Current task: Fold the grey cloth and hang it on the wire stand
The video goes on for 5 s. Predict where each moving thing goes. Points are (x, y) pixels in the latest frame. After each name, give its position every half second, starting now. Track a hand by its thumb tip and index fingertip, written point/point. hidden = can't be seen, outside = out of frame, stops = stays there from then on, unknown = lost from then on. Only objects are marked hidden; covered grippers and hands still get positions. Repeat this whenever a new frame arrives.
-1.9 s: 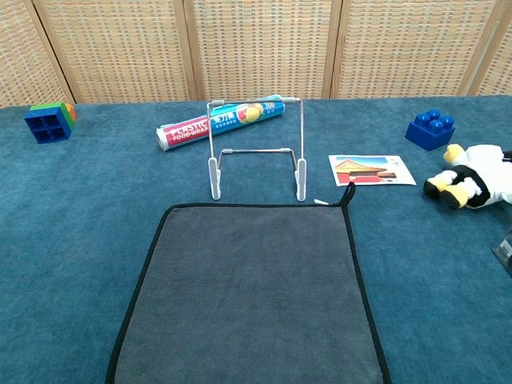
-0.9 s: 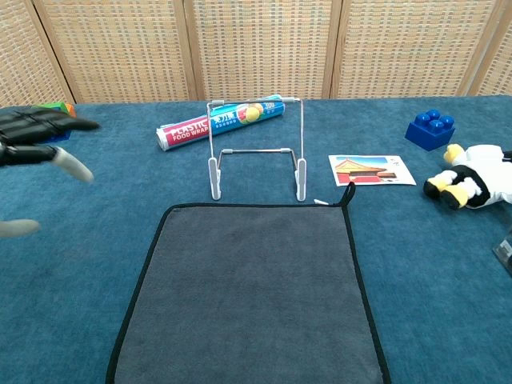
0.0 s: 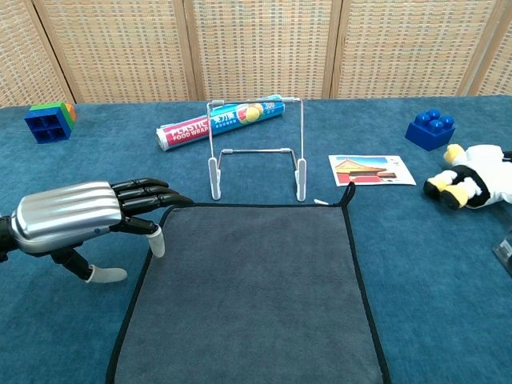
grey and blue cloth: (251, 298) (251, 298) (251, 298) (252, 298) (227, 296) (168, 292) (124, 282) (133, 281) (150, 289) stops
five-fingered robot hand: (126, 274)/(159, 255) (137, 279)/(170, 262) (152, 276)/(174, 270) (158, 268)/(166, 273) (134, 253)/(141, 258) (81, 237)/(90, 242) (41, 229)/(51, 233) (103, 226)/(112, 230) (177, 252)/(184, 257) (193, 255)/(199, 260) (193, 262)/(241, 227)

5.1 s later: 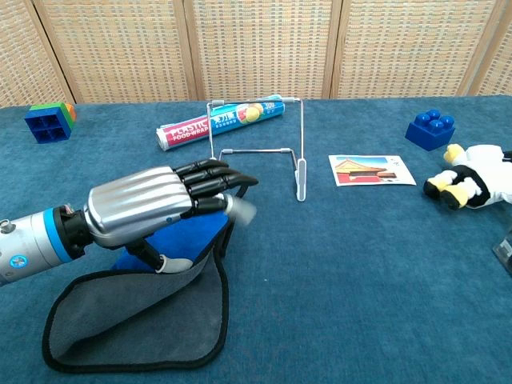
grey and blue cloth: (153, 288) (153, 288) (153, 288) (153, 288) (153, 288) (157, 287) (160, 286) (167, 284) (170, 284) (169, 285) (159, 288)
five-fingered robot hand: (192, 264)/(251, 219) (179, 235)/(247, 138) (105, 230)/(173, 161) (22, 279)/(81, 244) (32, 306)/(89, 277) (68, 302)/(97, 293) (102, 308)/(111, 307) (156, 294)/(162, 294) (199, 311)/(213, 305) (198, 283)/(266, 177) (162, 166)/(191, 32)

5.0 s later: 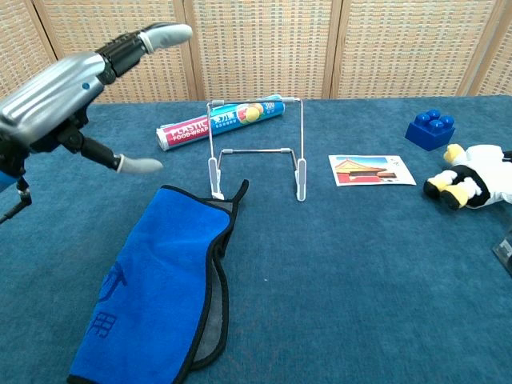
grey and blue cloth: (159, 288) (159, 288) (159, 288) (159, 288) (159, 288) (159, 288) (159, 286) (157, 263) (143, 189) (143, 85) (175, 46)
five-fingered robot hand: (162, 166)/(191, 32) (113, 150)/(138, 85) (133, 186)/(153, 148) (161, 203)/(175, 177) (159, 204)/(170, 184) (161, 205)/(170, 191) (158, 208)/(155, 198) (139, 173)/(136, 165) (109, 100)/(109, 92) (94, 6)/(98, 0) outside

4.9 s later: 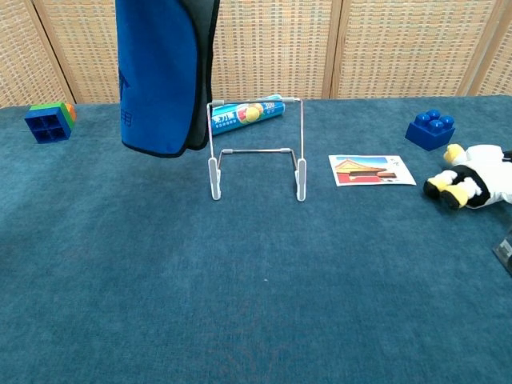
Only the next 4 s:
grey and blue cloth: (166, 53) (212, 21) (235, 30) (241, 56) (242, 67) (242, 77) (238, 101) (233, 130) (232, 144)
five-fingered robot hand: outside outside outside outside outside outside (193, 56)/(193, 43) (180, 102)/(198, 61) (172, 118)/(216, 33)

